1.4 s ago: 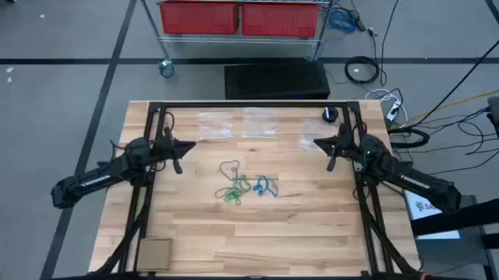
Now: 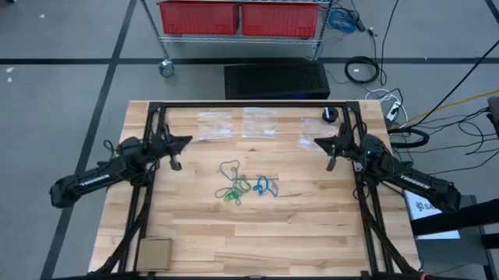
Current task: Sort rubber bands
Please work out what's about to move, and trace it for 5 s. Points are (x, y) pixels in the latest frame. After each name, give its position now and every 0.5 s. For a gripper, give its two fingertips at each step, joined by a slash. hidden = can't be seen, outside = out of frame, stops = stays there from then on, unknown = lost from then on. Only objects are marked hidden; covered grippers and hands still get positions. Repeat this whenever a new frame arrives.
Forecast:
clear plastic zip bag: (215, 125) (215, 125) (215, 125) (215, 125) (219, 127) (232, 136) (239, 141) stops
robot's left gripper: (194, 138)/(195, 139) (204, 143)/(205, 146) (210, 138)/(212, 144) (209, 137)/(210, 142) (215, 141)/(215, 141) (228, 142)/(228, 142) (233, 144)/(233, 144) (234, 143)/(234, 143) (231, 129)/(231, 132) (221, 131)/(222, 135) (225, 135)/(226, 139)
robot's right gripper: (313, 139)/(313, 139) (316, 134)/(316, 134) (319, 131)/(319, 131) (314, 135)/(314, 135) (312, 135)/(312, 135) (295, 139)/(296, 133) (256, 142)/(257, 133) (247, 143)/(247, 141) (251, 137)/(251, 137) (258, 134)/(258, 134) (255, 137)/(255, 137)

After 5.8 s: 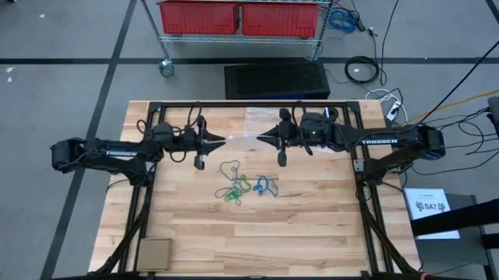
robot's left gripper: (226, 139)/(226, 143) (226, 138)/(226, 142) (226, 134)/(226, 140) (226, 138)/(226, 139) (228, 144)/(228, 144) (228, 145)/(228, 145) (228, 145)/(228, 145) (228, 144)/(228, 144) (227, 144)/(227, 144) (226, 143)/(226, 143) (237, 143)/(237, 151)
robot's right gripper: (257, 137)/(257, 137) (253, 138)/(253, 138) (254, 139)/(254, 139) (254, 139)/(254, 139) (253, 138)/(254, 131) (232, 143)/(233, 137) (230, 145)/(230, 143) (234, 144)/(234, 144) (248, 144)/(248, 144) (258, 144)/(258, 144) (255, 147)/(255, 146)

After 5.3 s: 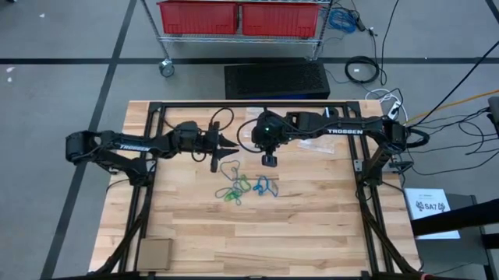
robot's right gripper: (255, 146)/(255, 146) (257, 147)/(257, 147) (262, 148)/(262, 147) (254, 150)/(254, 142) (250, 146)/(250, 143) (251, 149)/(251, 141) (251, 149)/(251, 145) (256, 149)/(256, 148) (267, 151)/(267, 150) (275, 148)/(276, 142) (255, 141)/(255, 141)

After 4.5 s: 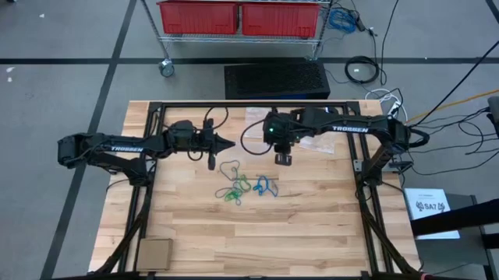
clear plastic zip bag: (246, 147) (246, 147) (245, 148) (244, 148) (244, 149) (244, 149) (242, 151) (238, 154) (236, 156) stops
robot's right gripper: (275, 148)/(276, 142) (255, 141)/(255, 141) (250, 143)/(250, 143) (250, 144)/(250, 144) (250, 147)/(250, 147) (250, 146)/(250, 146) (248, 149)/(248, 149) (245, 151)/(245, 151) (244, 159)/(244, 151) (242, 149)/(243, 145) (236, 153)/(236, 152)

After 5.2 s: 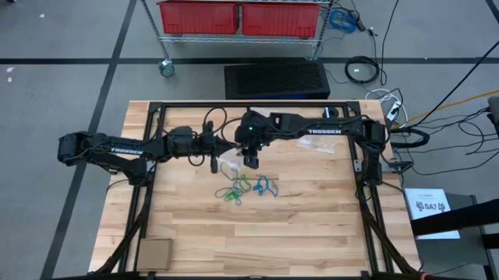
clear plastic zip bag: (234, 158) (238, 154) (237, 139) (236, 133) (234, 132) (232, 131) (232, 131) (235, 135) (237, 139) stops
gray rubber band: (229, 170) (229, 170) (229, 170) (229, 170) (229, 170) (230, 170) (231, 171) (236, 155) (239, 139) (239, 132) (239, 133)
robot's left gripper: (236, 145)/(236, 145) (236, 146)/(236, 146) (231, 136)/(231, 136) (218, 125)/(218, 125) (217, 127)/(217, 127) (217, 127)/(217, 127) (218, 127)/(218, 127) (218, 129)/(219, 129) (223, 135)/(223, 135) stops
robot's right gripper: (237, 155)/(237, 149) (242, 156)/(242, 143) (254, 140)/(255, 127) (238, 168)/(239, 156) (235, 171)/(237, 158) (234, 168)/(235, 160) (238, 168)/(238, 168) (235, 155)/(235, 155) (240, 131)/(240, 131) (241, 126)/(241, 126) (242, 131)/(242, 131)

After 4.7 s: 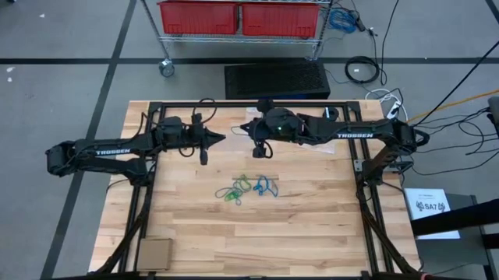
gray rubber band: (239, 131) (239, 135) (243, 140) (246, 145) (249, 146) (250, 137) (246, 133) (244, 132) (244, 133) stops
robot's left gripper: (225, 137)/(225, 137) (225, 137)/(225, 137) (226, 138)/(226, 138) (228, 143)/(228, 143) (232, 144)/(232, 144) (227, 133)/(227, 133) (223, 129)/(223, 129) (223, 130)/(223, 130) stops
robot's right gripper: (241, 127)/(241, 127) (243, 132)/(243, 132) (242, 138)/(242, 138) (240, 143)/(240, 137) (247, 142)/(247, 133) (263, 163)/(262, 157) (247, 187)/(245, 178) (240, 192)/(239, 185) (240, 195)/(240, 189) (240, 193)/(240, 193) (240, 196)/(240, 193)

